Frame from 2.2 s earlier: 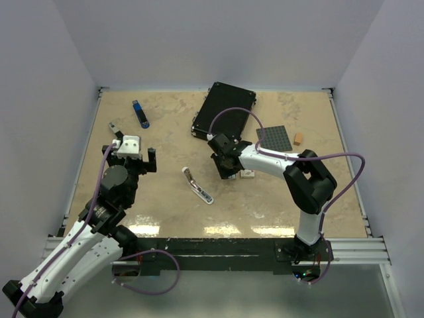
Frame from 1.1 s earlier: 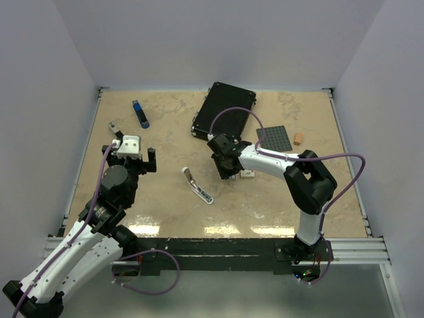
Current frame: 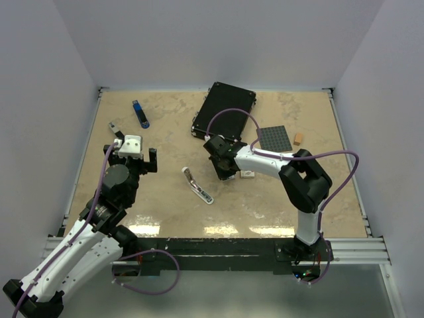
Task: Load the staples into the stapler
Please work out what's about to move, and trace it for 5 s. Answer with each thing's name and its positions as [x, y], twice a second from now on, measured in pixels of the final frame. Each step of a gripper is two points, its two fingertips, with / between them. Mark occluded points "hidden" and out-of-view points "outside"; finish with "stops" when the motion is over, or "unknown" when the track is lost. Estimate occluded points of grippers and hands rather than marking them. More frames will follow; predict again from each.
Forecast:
robot's right gripper: [223, 176]/[226, 175] [224, 173]/[226, 173] [210, 181]/[212, 180] [200, 188]/[201, 187] [200, 191]/[201, 189] [200, 190]/[201, 188] [200, 191]/[201, 189] [200, 191]/[202, 189] [201, 195]/[206, 189] [197, 187]/[203, 180] [199, 190]/[204, 184]

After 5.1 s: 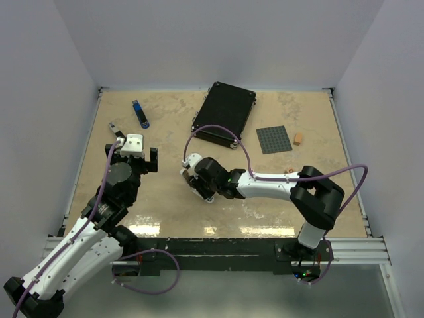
white stapler: [197, 187] [196, 187] [196, 187] [197, 188] [198, 189] [200, 191] [200, 192] [200, 192] [201, 193] stops
robot's left gripper: [124, 146]/[152, 148] [124, 146]/[152, 148] [126, 146]/[153, 149] [154, 153]/[177, 158] [163, 160]/[185, 164] [169, 163]/[189, 169] [174, 165]/[192, 172] [179, 168]/[193, 174] [190, 174]/[196, 177] [194, 178]/[200, 182] [206, 188]/[215, 195]
robot's right gripper: [199, 191]/[205, 184] [201, 191]/[206, 185] [203, 190]/[210, 183] [213, 203]/[222, 192] [207, 197]/[214, 188] [208, 200]/[214, 193] [207, 200]/[212, 194] stops

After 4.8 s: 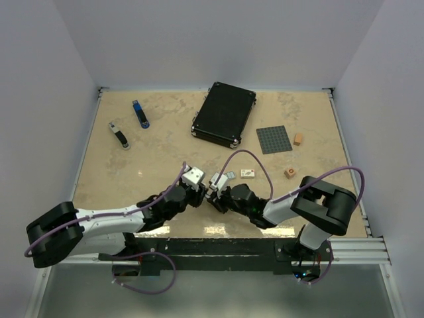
white stapler: [204, 194] hidden [202, 193] [202, 193] [202, 193] [202, 193] [202, 193] [200, 192] hidden [187, 150] [187, 150]
robot's left gripper: [201, 184]/[209, 190] [200, 184]/[214, 192] [169, 161]/[190, 164] [142, 152]/[167, 156] [132, 155]/[158, 157] [131, 155]/[158, 157] [130, 155]/[156, 157] [129, 155]/[156, 157] [128, 155]/[154, 157] [125, 155]/[152, 155] [122, 158]/[148, 155]
robot's right gripper: [207, 198]/[209, 196] [207, 198]/[209, 196] [206, 199]/[214, 189] [198, 187]/[207, 177] [208, 194]/[210, 192] [204, 193]/[207, 190] [199, 192]/[212, 179] [204, 200]/[211, 192] [194, 176]/[199, 171] [185, 152]/[199, 142] [232, 132]/[258, 125]

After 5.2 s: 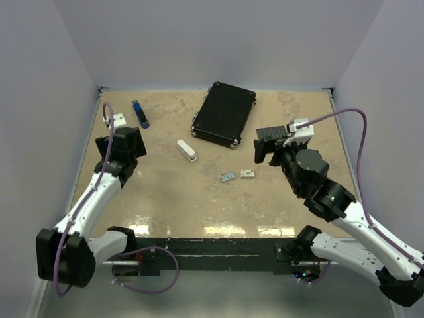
black and grey stapler: hidden [119, 136] [121, 143] [136, 168] [156, 191] [170, 197] [175, 194] [181, 192] [185, 189] [181, 187] [190, 191]
robot's left gripper: [110, 153]/[134, 146] [109, 142]/[129, 132] [119, 142]/[125, 139] [136, 170]/[142, 167] [157, 195]/[163, 192] [172, 200]/[185, 193] [191, 192]/[206, 185] [178, 167]/[197, 178] [185, 171]/[192, 191] [192, 181]/[193, 187] [201, 182]/[203, 189]
robot's right gripper: [255, 140]/[282, 136] [264, 146]/[290, 143] [263, 146]/[289, 144] [260, 147]/[286, 144] [258, 148]/[284, 144] [256, 149]/[282, 145] [254, 150]/[280, 145] [243, 159]/[265, 145] [239, 164]/[259, 146] [239, 165]/[258, 146] [234, 167]/[252, 152]

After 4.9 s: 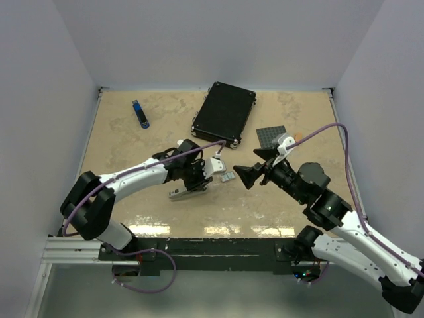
black and grey stapler: [188, 191] [204, 188] [211, 189] [211, 188] [212, 185] [216, 184] [207, 181] [169, 185] [182, 178] [190, 187] [191, 191]
robot's left gripper: [201, 182]/[202, 189] [208, 179]/[211, 186] [214, 179]/[216, 186] [213, 178]/[216, 185] [198, 174]/[202, 181] [178, 172]/[183, 179] [171, 164]/[176, 171] [155, 144]/[160, 149] [158, 146]/[162, 151] [180, 150]/[184, 158] [190, 156]/[193, 163]
robot's right gripper: [234, 166]/[253, 150] [224, 180]/[236, 173] [221, 179]/[227, 176] [225, 177]/[226, 177] [233, 173]/[233, 173] [251, 175]/[251, 175] [253, 175]/[252, 175] [246, 175]/[247, 182] [214, 187]/[220, 168] [194, 202]/[190, 177] [187, 203]/[184, 192]

